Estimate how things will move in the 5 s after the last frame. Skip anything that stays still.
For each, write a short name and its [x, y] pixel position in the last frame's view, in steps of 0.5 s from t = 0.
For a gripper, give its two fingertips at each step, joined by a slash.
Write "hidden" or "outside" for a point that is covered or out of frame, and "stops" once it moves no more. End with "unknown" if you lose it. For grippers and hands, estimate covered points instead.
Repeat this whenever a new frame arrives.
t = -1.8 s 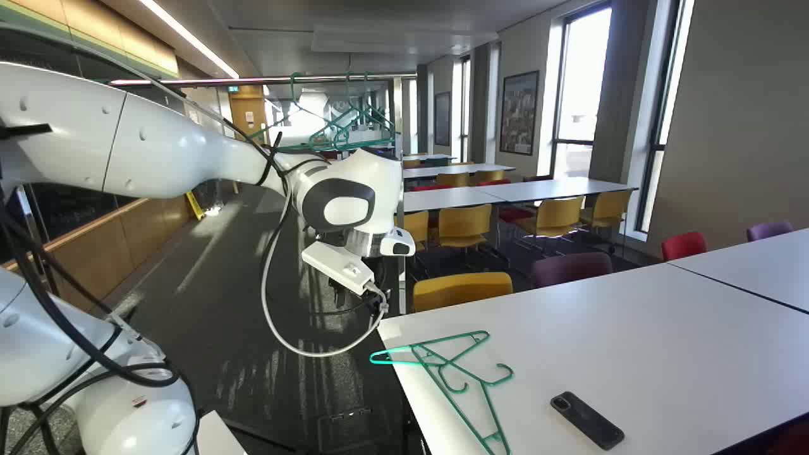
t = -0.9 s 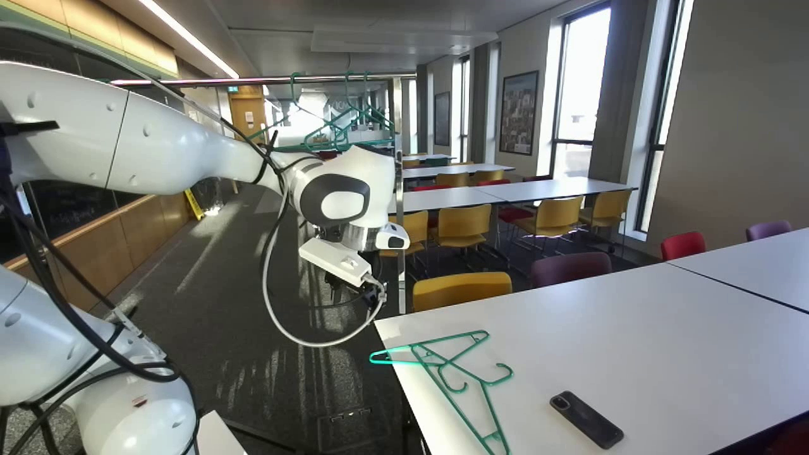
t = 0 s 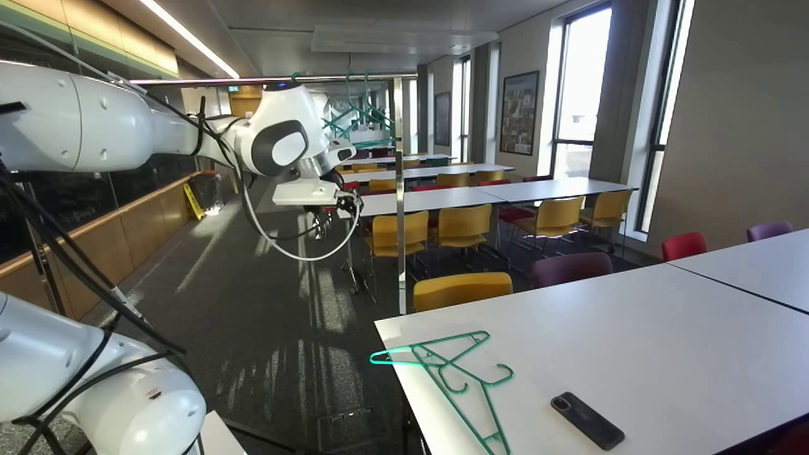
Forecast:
green plastic hanger: [368, 121] [368, 121] [368, 121] [368, 121] [368, 121] [368, 121] [369, 121] [362, 121] [347, 121] [330, 122] [316, 124]
green plastic hanger: [350, 124] [350, 124] [350, 124] [350, 124] [350, 124] [350, 124] [350, 124] [349, 124] [341, 124] [326, 124] [311, 125]
gripper: [358, 223]/[327, 223] [362, 209]/[331, 209] [370, 198]/[340, 204] [384, 162]/[356, 176] [387, 143]/[362, 157] [388, 123]/[364, 138] [363, 129]/[339, 142] [345, 129]/[321, 142] [326, 129]/[302, 142] [310, 131]/[287, 145] [295, 136]/[272, 149]

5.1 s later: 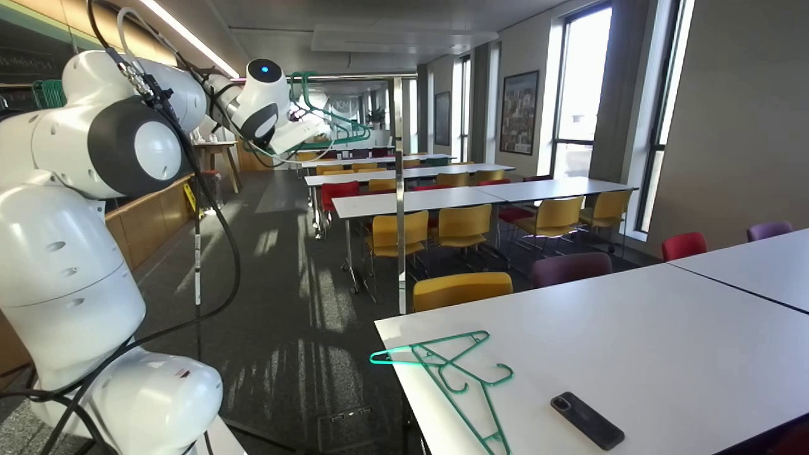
green plastic hanger: [312, 124] [317, 124] [334, 124] [336, 123] stops
gripper: [293, 136]/[270, 150] [310, 133]/[287, 148] [332, 119]/[310, 136] [332, 123]/[309, 141] [309, 128]/[287, 145] [293, 128]/[271, 145] [283, 128]/[261, 145] [282, 127]/[258, 145] [274, 147]/[243, 161] [315, 196]/[280, 204] [366, 251]/[330, 256]

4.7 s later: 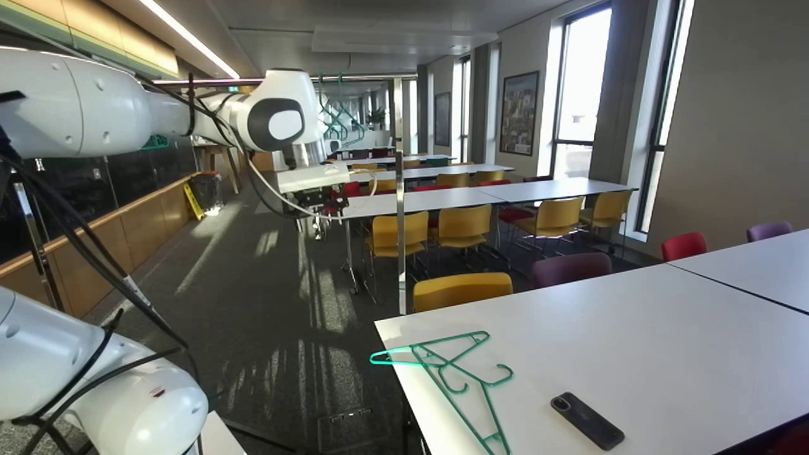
gripper: [341, 223]/[305, 231] [381, 270]/[345, 273] [387, 274]/[353, 273] [390, 278]/[356, 277] [413, 303]/[380, 302] [430, 326]/[398, 322] [441, 338]/[409, 333] [441, 337]/[409, 332] [447, 355]/[414, 353] [462, 383]/[431, 385] [467, 382]/[439, 387]

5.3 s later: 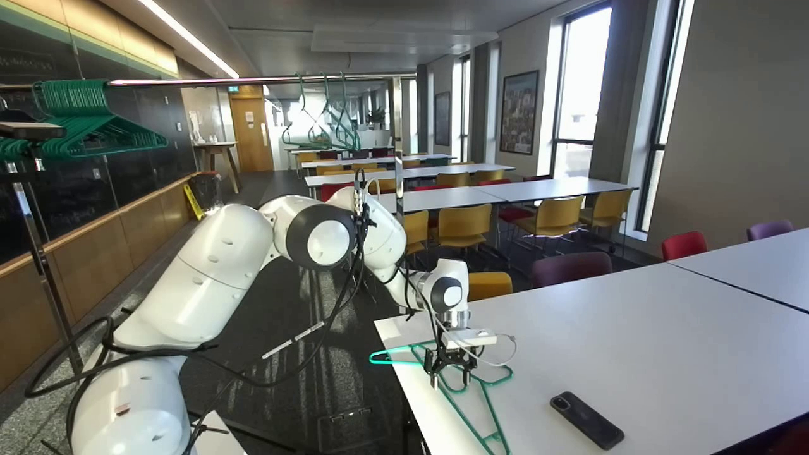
green plastic hanger: [468, 394] [468, 394] [468, 394] [468, 397] [470, 391] [475, 366] [463, 336] [452, 306] [440, 265] [433, 231] [421, 193]
gripper: [466, 384]/[438, 389] [464, 391]/[435, 394] [461, 399]/[436, 401] [453, 405]/[444, 406] [453, 404]/[449, 404] [455, 371]/[452, 371] [445, 343]/[442, 343] [438, 313]/[435, 314] [425, 271]/[422, 272] [424, 241]/[423, 243] [421, 205]/[420, 207]

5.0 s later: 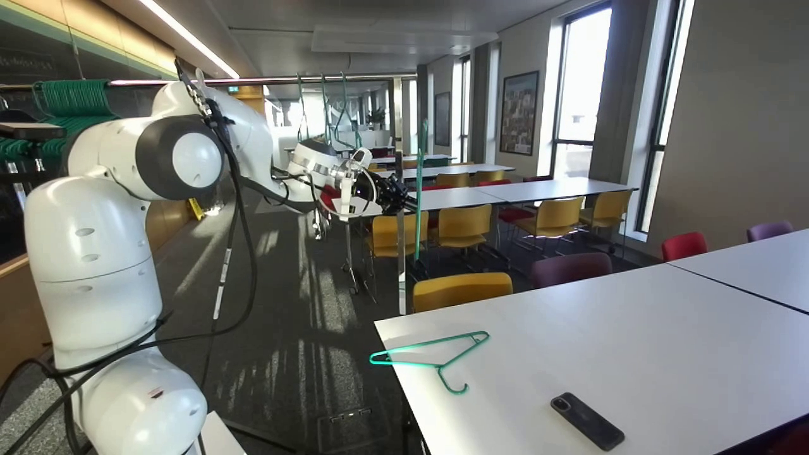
green plastic hanger: [421, 193] [408, 184] [409, 175] [407, 173] [405, 175] [403, 176] [403, 159] [385, 95] [376, 78] [375, 87] [375, 95]
green plastic hanger: [344, 123] [345, 123] [346, 123] [346, 123] [346, 123] [345, 123] [344, 121] [322, 102] [310, 92] [307, 95] [307, 98]
green plastic hanger: [326, 124] [326, 124] [326, 124] [326, 124] [326, 124] [326, 124] [324, 123] [309, 107] [297, 99] [292, 100] [290, 103]
green plastic hanger: [302, 125] [301, 125] [299, 124] [298, 124] [298, 124] [298, 124] [297, 123] [294, 113] [289, 106] stops
gripper: [421, 205]/[420, 207] [413, 196]/[412, 199] [411, 189]/[410, 192] [406, 188]/[405, 190] [400, 187]/[399, 189] [398, 188]/[397, 191] [400, 181]/[400, 184] [395, 111]/[395, 115] [393, 93]/[394, 96] [392, 104]/[392, 106] [390, 110]/[391, 113]

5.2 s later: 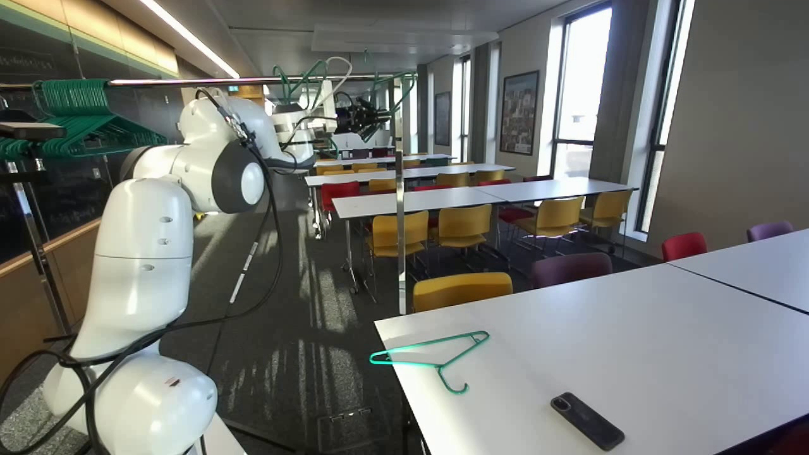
green plastic hanger: [375, 99] [375, 108] [374, 119] stops
green plastic hanger: [307, 100] [307, 106] [306, 114] [306, 118] [306, 120] stops
green plastic hanger: [289, 104] [287, 109] [286, 114] [285, 116] [284, 118] [283, 119] stops
green plastic hanger: [282, 107] [281, 111] [280, 115] [278, 117] [277, 119] [275, 120] stops
gripper: [390, 112]/[390, 115] [390, 122]/[390, 125] [388, 137]/[388, 140] [380, 143]/[380, 145] [372, 143]/[372, 145] [371, 141]/[371, 148] [371, 142]/[369, 160] [362, 164]/[360, 185] [363, 184]/[360, 205] [365, 198]/[362, 222] [347, 211]/[337, 231]

